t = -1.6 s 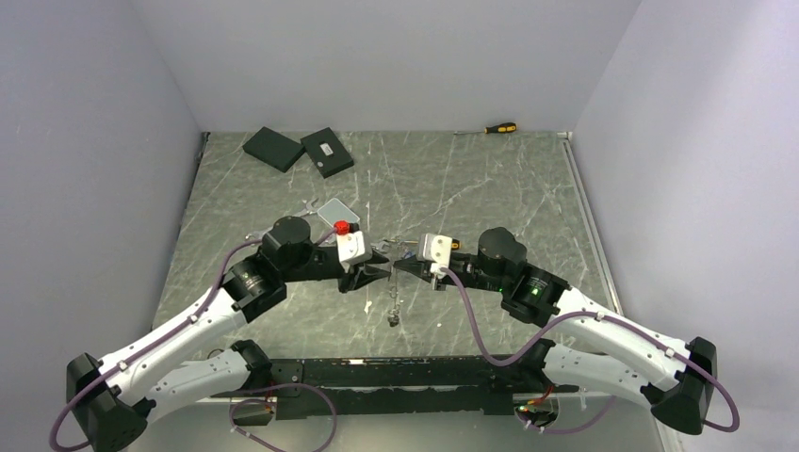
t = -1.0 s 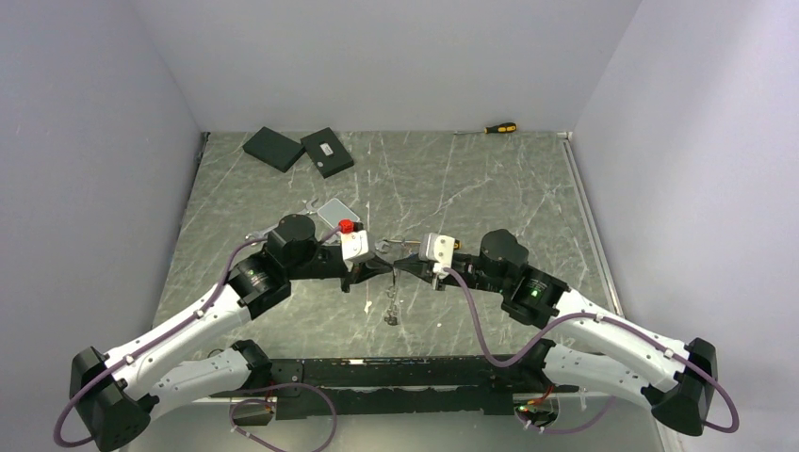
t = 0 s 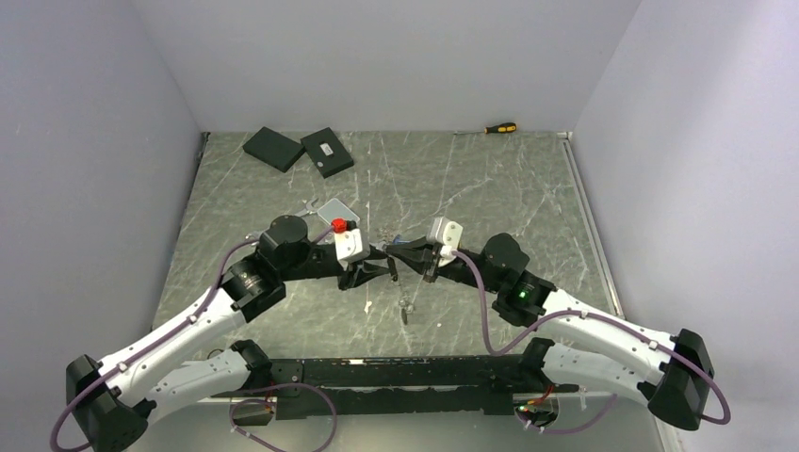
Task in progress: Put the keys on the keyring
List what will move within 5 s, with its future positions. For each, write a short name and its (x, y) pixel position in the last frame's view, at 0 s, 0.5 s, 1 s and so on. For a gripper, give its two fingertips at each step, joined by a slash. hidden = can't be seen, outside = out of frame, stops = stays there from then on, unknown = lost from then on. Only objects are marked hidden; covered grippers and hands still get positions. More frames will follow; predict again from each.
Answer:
large metal keyring plate: (395, 268) (392, 270) (390, 271) (391, 271) (388, 291) (386, 297) (385, 295) (386, 286) (384, 274) stops
key with black tag: (392, 268) (388, 269) (385, 269) (383, 271) (375, 286) (375, 293) (375, 293) (375, 291) (384, 275) stops
key with blue tag: (398, 241) (399, 244) (399, 247) (395, 250) hidden hidden hidden (397, 266) (401, 255) (401, 250) hidden
robot's left gripper: (388, 257)/(390, 269) (385, 258)/(388, 272) (384, 258)/(386, 267) (385, 263)/(385, 263) (380, 276)/(380, 276) (378, 282)/(378, 282) (379, 284)/(379, 284) (376, 270)/(377, 288) (370, 256)/(373, 274) (378, 250)/(381, 267) (380, 251)/(384, 276)
robot's right gripper: (387, 247)/(387, 247) (388, 252)/(388, 252) (385, 256)/(385, 255) (384, 260)/(384, 259) (383, 274)/(385, 257) (386, 289)/(386, 276) (382, 284)/(382, 282) (383, 278)/(383, 278) (390, 263)/(390, 262) stops

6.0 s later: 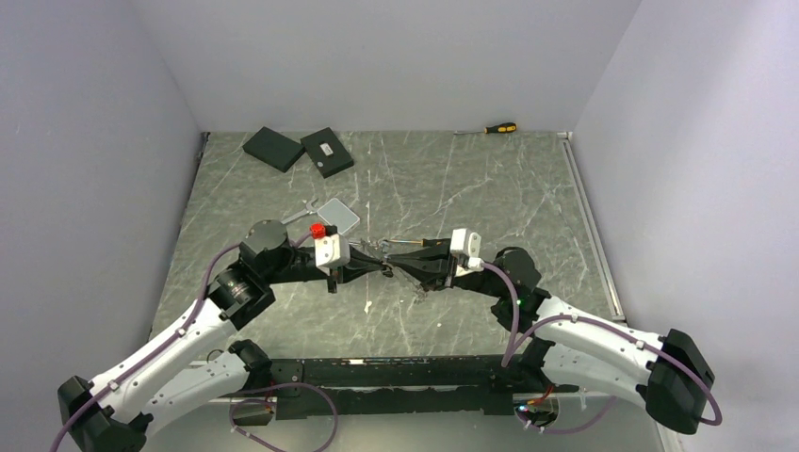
large metal keyring plate: (391, 263) (400, 261) (397, 255) (385, 258) (382, 264) (384, 265) (364, 258) (367, 264) (376, 225) (378, 221) (373, 258)
key with black tag: (387, 271) (387, 269) (385, 267) (376, 270) hidden (371, 255) (360, 259) (361, 259) (376, 217) hidden hidden
key with blue tag: hidden (391, 240) (384, 235) (378, 241) (383, 238) hidden (381, 272) (381, 278) (400, 228) hidden (367, 307)
robot's left gripper: (383, 265)/(383, 265) (384, 266)/(384, 266) (382, 260)/(383, 266) (379, 258)/(380, 264) (380, 261)/(380, 261) (376, 250)/(376, 250) (370, 249)/(370, 249) (366, 246)/(366, 246) (381, 212)/(381, 212) (390, 172)/(390, 172) (391, 267)/(391, 267)
robot's right gripper: (387, 258)/(387, 258) (382, 255)/(382, 254) (376, 248)/(376, 247) (380, 245)/(380, 244) (385, 245)/(385, 245) (388, 247)/(388, 246) (382, 262)/(391, 240) (382, 263)/(392, 241) (391, 248)/(404, 227) (413, 234)/(432, 217) (415, 238)/(433, 221)

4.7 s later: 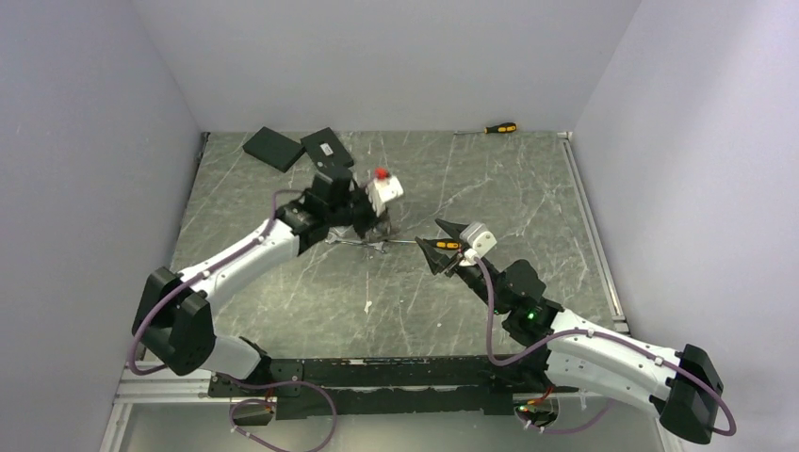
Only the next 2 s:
large metal keyring plate: (377, 226) (371, 276) (379, 288) stops
key with blue tag: hidden (367, 307) (404, 311) (409, 302) (409, 302)
robot's left gripper: (390, 219)/(390, 219) (391, 279)/(391, 279) (394, 284)/(409, 306) (309, 208)/(345, 223) (235, 209)/(280, 207)
robot's right gripper: (416, 236)/(435, 219) (415, 238)/(435, 221) (431, 236)/(455, 220) (404, 234)/(438, 212) (370, 234)/(402, 215)

